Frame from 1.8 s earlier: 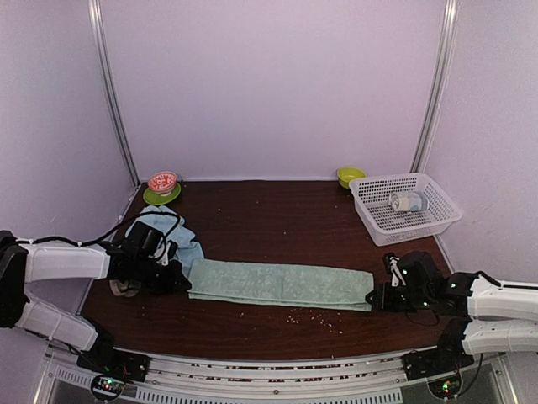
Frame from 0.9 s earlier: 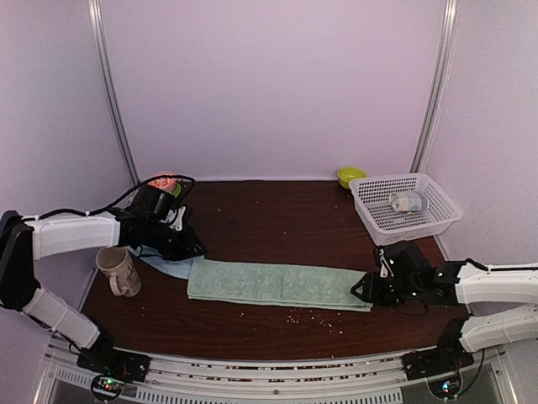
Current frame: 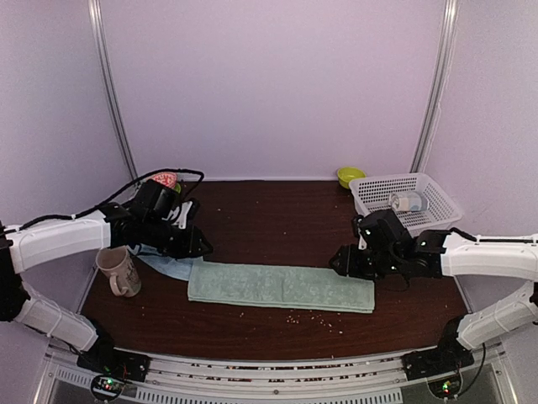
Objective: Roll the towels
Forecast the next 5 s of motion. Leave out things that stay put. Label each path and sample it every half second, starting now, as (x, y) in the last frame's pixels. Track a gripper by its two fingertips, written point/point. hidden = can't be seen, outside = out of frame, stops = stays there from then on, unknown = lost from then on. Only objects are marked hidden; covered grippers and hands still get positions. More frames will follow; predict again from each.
green panda towel: (280, 286) (280, 287) (290, 294) (291, 296) (283, 297) (283, 297) (283, 297) (283, 297) (284, 298) (289, 298) (292, 298)
robot's left gripper: (204, 252)/(212, 251) (221, 284)/(221, 284) (232, 308)/(232, 308) (234, 315)/(234, 315) (217, 300)/(232, 304) (208, 297)/(209, 297) (211, 290)/(211, 290) (210, 288)/(210, 288) (212, 287)/(212, 287) (217, 287)/(217, 287) (226, 275)/(226, 275)
robot's right gripper: (330, 263)/(345, 266) (344, 279)/(360, 281) (358, 281)/(373, 282) (357, 271)/(373, 271) (367, 256)/(383, 260) (365, 273)/(381, 279) (369, 286)/(384, 293) (369, 289)/(381, 293) (372, 297)/(373, 297) (381, 285)/(381, 285) (376, 259)/(377, 259)

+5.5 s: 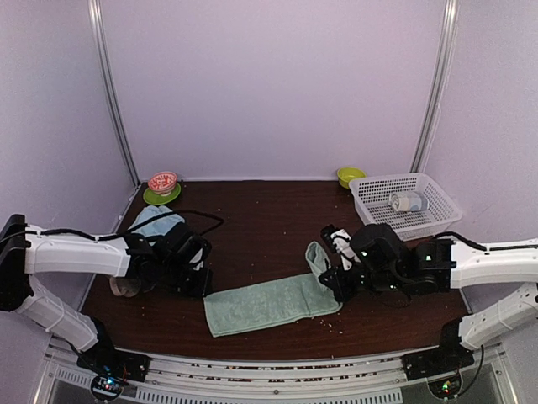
green panda towel: (279, 300) (270, 303) (260, 306) (257, 307) (255, 309) (252, 309) (250, 310) stops
robot's left gripper: (211, 290)/(211, 290) (204, 293)/(204, 293) (197, 296)/(197, 296) (194, 297)/(194, 297) (191, 301)/(191, 301) (191, 302)/(191, 302) (199, 311)/(199, 311) (205, 309)/(205, 309) (195, 311)/(196, 311) (185, 311)/(185, 311) (195, 294)/(201, 294)
robot's right gripper: (321, 279)/(322, 278) (281, 283)/(281, 283) (254, 286)/(254, 285) (239, 293)/(240, 293) (229, 303)/(229, 302) (224, 305)/(224, 305) (223, 305)/(224, 305) (217, 306)/(218, 305) (217, 313)/(217, 313) (205, 322)/(222, 308) (264, 290)/(282, 284)

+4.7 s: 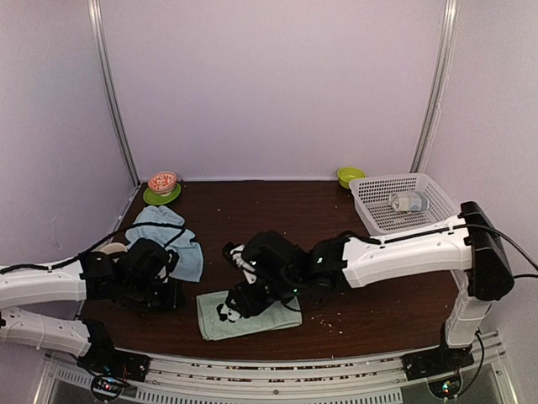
green panda towel: (249, 312) (249, 312) (249, 312) (244, 306) (239, 304) (239, 304) (240, 303) (242, 302) (249, 301) (280, 302) (293, 302)
robot's left gripper: (185, 302)/(186, 302) (196, 297)/(204, 297) (201, 301)/(207, 301) (201, 284)/(201, 284) (193, 289)/(198, 289) (205, 262)/(213, 262) (214, 297)/(215, 297) (214, 296)/(214, 296) (214, 296)/(214, 296) (251, 297)/(251, 297) (257, 293)/(265, 295)
robot's right gripper: (228, 302)/(245, 291) (261, 291)/(279, 285) (262, 289)/(281, 284) (269, 294)/(287, 289) (277, 303)/(294, 298) (267, 302)/(276, 299) (270, 328)/(279, 324) (273, 280)/(283, 279) (279, 280)/(287, 280) (325, 274)/(333, 274) (338, 277)/(354, 279)

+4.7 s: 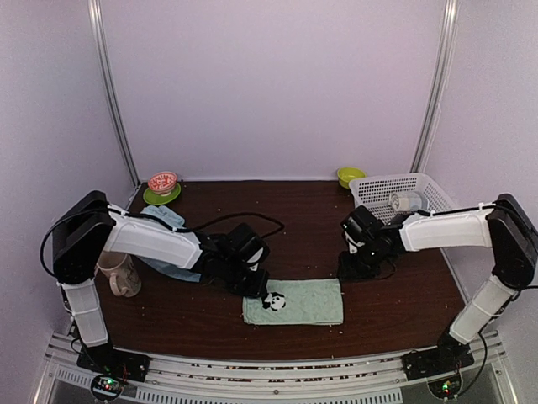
green panda towel: (293, 302) (293, 302) (293, 301) (297, 300) (303, 299) (310, 297) (313, 296) (314, 297) (319, 296) stops
robot's left gripper: (265, 294)/(265, 294) (252, 285)/(264, 288) (246, 279)/(258, 282) (245, 277)/(257, 280) (249, 282)/(258, 285) (251, 282)/(260, 285) (270, 283)/(277, 285) (269, 293)/(272, 293) (267, 296)/(267, 296) (269, 287)/(269, 287) (304, 296)/(304, 296)
robot's right gripper: (338, 276)/(351, 275) (332, 300)/(347, 302) (344, 297)/(349, 298) (342, 284)/(356, 286) (335, 309)/(339, 310) (354, 292)/(367, 295) (356, 294)/(368, 299) (355, 294)/(359, 296) (365, 288)/(365, 288) stops

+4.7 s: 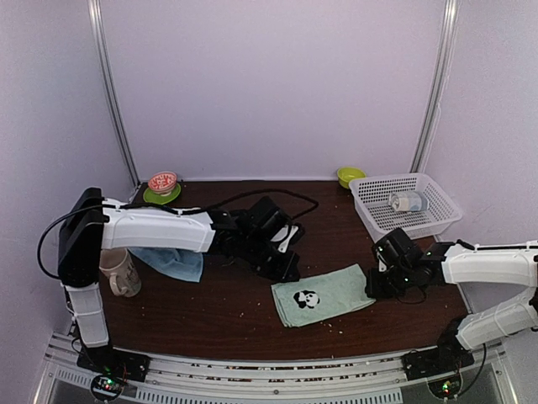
green panda towel: (323, 295) (321, 295) (320, 295) (317, 296) (312, 297) stops
robot's left gripper: (298, 280)/(298, 280) (299, 302)/(299, 302) (299, 301)/(299, 301) (298, 300)/(298, 300) (296, 300)/(296, 300) (292, 285)/(298, 286) (320, 272)/(322, 272) (331, 274)/(332, 274) (327, 281)/(327, 281) stops
robot's right gripper: (367, 290)/(367, 290) (364, 286)/(365, 286) (354, 287)/(354, 286) (341, 295)/(342, 295) (330, 301)/(330, 301) (320, 306)/(329, 304) (318, 307)/(329, 303) (319, 307)/(330, 303) (321, 306)/(337, 299) (340, 289)/(345, 287) (333, 314)/(335, 313)

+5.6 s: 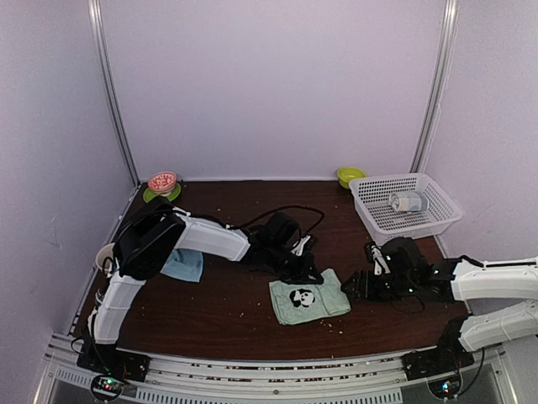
green panda towel: (309, 297) (309, 297) (316, 294) (322, 291) (322, 291) (316, 294) (311, 295) (306, 295) (304, 296) stops
robot's left gripper: (321, 282)/(321, 282) (321, 282)/(321, 282) (320, 283)/(320, 283) (311, 279)/(311, 279) (297, 289)/(297, 289) (298, 287)/(298, 287) (295, 294)/(295, 294) (290, 288)/(290, 288) (286, 294)/(287, 294) stops
robot's right gripper: (341, 289)/(358, 291) (332, 292)/(343, 298) (333, 300)/(334, 301) (346, 285)/(347, 285) (344, 285)/(346, 284) (336, 285)/(337, 284) (323, 287)/(324, 287) (323, 289)/(325, 288) (321, 289)/(323, 288) (313, 291)/(317, 289) (299, 295)/(310, 290)

